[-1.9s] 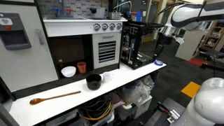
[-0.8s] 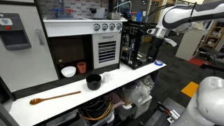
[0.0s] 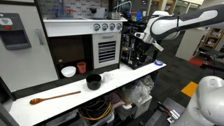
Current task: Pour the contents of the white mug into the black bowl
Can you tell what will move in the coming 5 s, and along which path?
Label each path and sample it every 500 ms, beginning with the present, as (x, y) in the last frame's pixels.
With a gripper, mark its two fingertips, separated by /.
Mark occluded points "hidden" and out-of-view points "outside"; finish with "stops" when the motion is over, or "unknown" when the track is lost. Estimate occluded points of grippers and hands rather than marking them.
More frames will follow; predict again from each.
gripper: (134, 59)/(138, 65) (134, 58)/(138, 65) (128, 59)/(132, 65) (123, 66)/(127, 72) (120, 66)/(125, 72) (119, 67)/(123, 73) (119, 68)/(123, 74) (117, 71)/(122, 77) (116, 70)/(121, 76) (115, 70)/(119, 76) (113, 71)/(118, 77)

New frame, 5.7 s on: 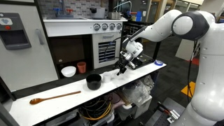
white mug: (107, 77) (107, 77) (107, 77) (107, 77) (107, 77) (107, 77) (107, 76) (108, 75) (110, 74) (111, 72) (110, 68)
gripper: (114, 70)/(118, 75) (113, 71)/(117, 76) (112, 72)/(116, 77) (111, 72)/(115, 77) (111, 74)/(113, 76) (112, 75)/(112, 75) (112, 74)/(112, 74) (113, 74)/(113, 74) (115, 74)/(115, 74) (117, 68)/(118, 68) (115, 63)/(115, 64)

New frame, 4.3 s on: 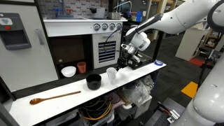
white mug: (112, 73) (111, 70) (109, 67) (106, 67) (104, 67) (103, 68) (101, 68) (101, 69) (100, 70) (99, 71) (99, 71)
gripper: (117, 70)/(117, 71) (116, 65)/(117, 65) (113, 62)/(113, 63) (109, 62)/(109, 63) (107, 63)/(107, 63) (105, 62)/(105, 63) (103, 64)/(104, 65) (102, 65)/(103, 65) (101, 66)/(102, 66) (100, 67)/(100, 67) (99, 67)/(100, 67)

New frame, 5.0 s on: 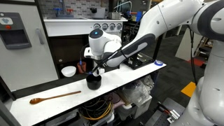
gripper: (99, 67)/(100, 67) (99, 67)/(100, 67) (99, 67)/(100, 67) (99, 65)/(100, 66) (98, 64)/(99, 65) (97, 67)/(98, 67) (94, 67)/(95, 67) (93, 67)/(94, 68) (94, 67)/(95, 68) (93, 69)/(94, 69) (93, 68)/(93, 69)

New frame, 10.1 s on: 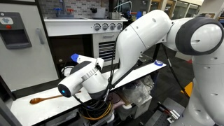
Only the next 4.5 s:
white mug: hidden hidden hidden hidden (98, 69) (99, 68) (101, 67) (106, 66) (110, 64) (112, 65)
gripper: (96, 64)/(97, 64) (98, 63)/(99, 63) (98, 64)/(99, 65) (96, 64)/(97, 65) (97, 64)/(98, 65) (100, 63)/(101, 64) (103, 62)/(103, 63) (109, 62)/(109, 62) (114, 60)/(115, 61) (118, 62)/(118, 63)

